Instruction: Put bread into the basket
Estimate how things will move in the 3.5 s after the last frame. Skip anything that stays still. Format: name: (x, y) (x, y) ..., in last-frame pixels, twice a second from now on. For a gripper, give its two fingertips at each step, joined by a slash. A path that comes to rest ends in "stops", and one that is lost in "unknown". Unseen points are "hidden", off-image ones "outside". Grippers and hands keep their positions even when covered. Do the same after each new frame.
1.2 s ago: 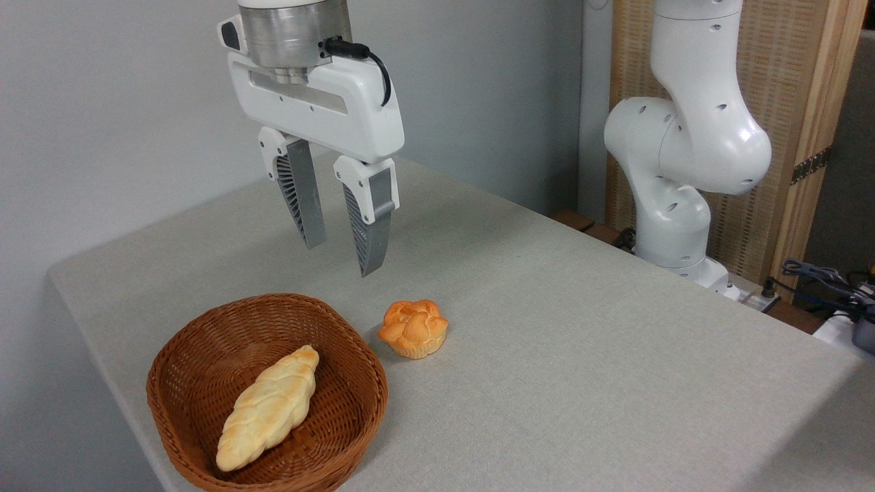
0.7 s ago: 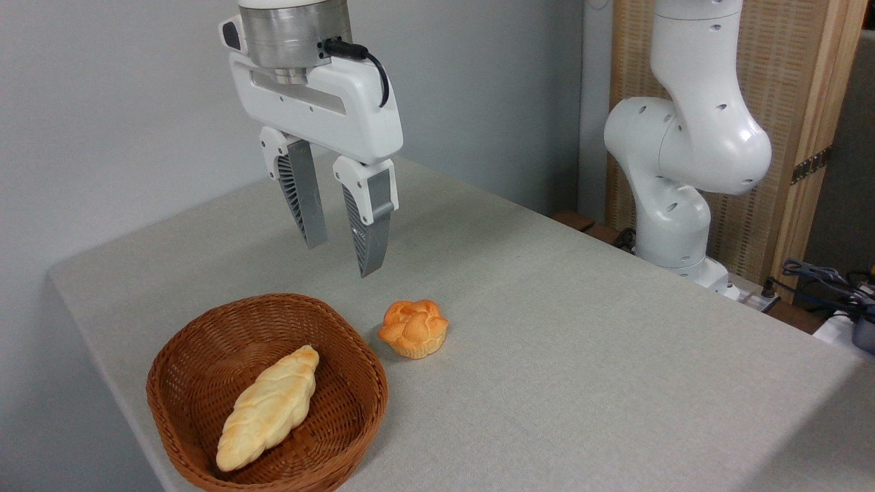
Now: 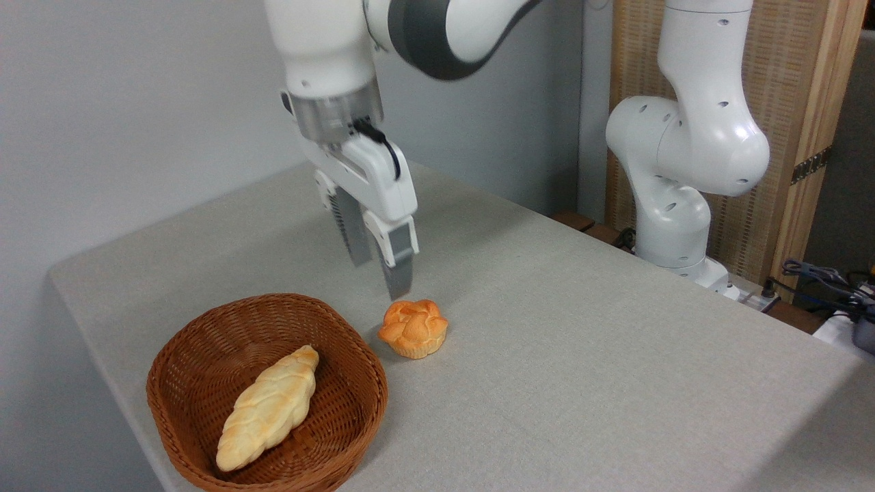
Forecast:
round orange bread roll: (413, 328) (413, 328) (411, 327) (393, 321) (322, 316) (267, 316) (276, 340) (284, 364)
robot gripper: (361, 264)/(401, 295) (389, 294)/(425, 326) (396, 315)/(427, 343) (383, 312)/(405, 332) (313, 305)/(336, 330) (257, 297)/(283, 327) (259, 287)/(290, 323) (260, 277)/(297, 318)

